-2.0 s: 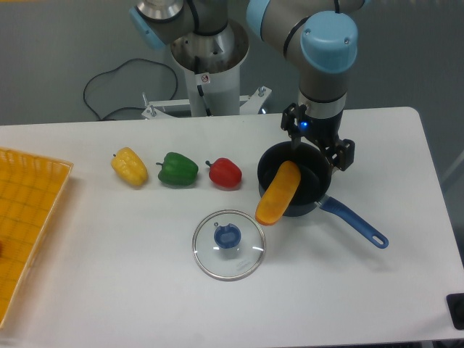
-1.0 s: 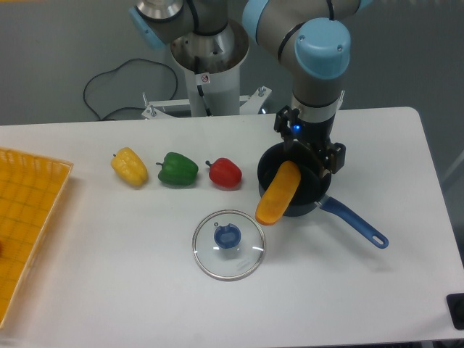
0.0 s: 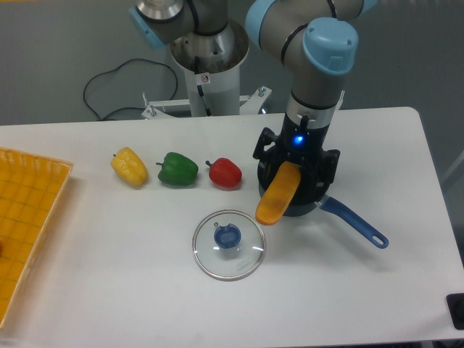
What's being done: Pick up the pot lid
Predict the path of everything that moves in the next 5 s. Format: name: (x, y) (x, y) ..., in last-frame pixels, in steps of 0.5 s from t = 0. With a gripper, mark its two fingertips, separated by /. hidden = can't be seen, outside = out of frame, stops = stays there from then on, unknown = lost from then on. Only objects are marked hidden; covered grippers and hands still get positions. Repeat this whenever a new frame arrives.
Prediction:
gripper: (308, 192)/(264, 179) (294, 213)/(249, 204) (281, 223)/(237, 221) (276, 227)/(233, 230) (277, 232)/(235, 238) (274, 235)/(232, 240) (278, 247)/(235, 253) (272, 246)/(230, 252) (257, 246)/(216, 250) (252, 240)/(212, 244) (245, 241)/(206, 244)

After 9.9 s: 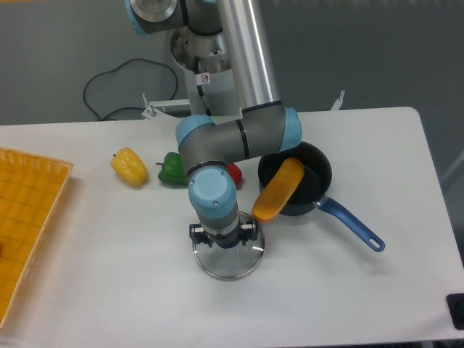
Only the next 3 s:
gripper: (243, 242)/(212, 244) (240, 242)/(216, 244) (239, 244)/(218, 245) (239, 245)/(218, 246) (237, 248)/(215, 249) stops

